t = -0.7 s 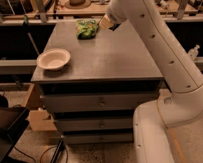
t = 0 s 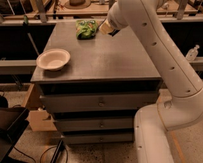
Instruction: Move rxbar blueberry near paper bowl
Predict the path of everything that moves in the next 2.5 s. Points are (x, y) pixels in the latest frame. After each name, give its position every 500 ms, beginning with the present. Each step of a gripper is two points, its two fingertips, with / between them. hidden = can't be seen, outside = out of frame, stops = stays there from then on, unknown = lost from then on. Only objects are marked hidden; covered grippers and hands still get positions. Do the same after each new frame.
dark blue rxbar: (109, 27) (100, 40) (94, 47) (92, 51) (94, 55) (96, 58)
robot gripper: (100, 30)/(103, 26) (92, 43)/(96, 39) (87, 49)/(91, 45) (84, 50)/(88, 47) (85, 50)/(89, 46) (85, 49)/(89, 45)

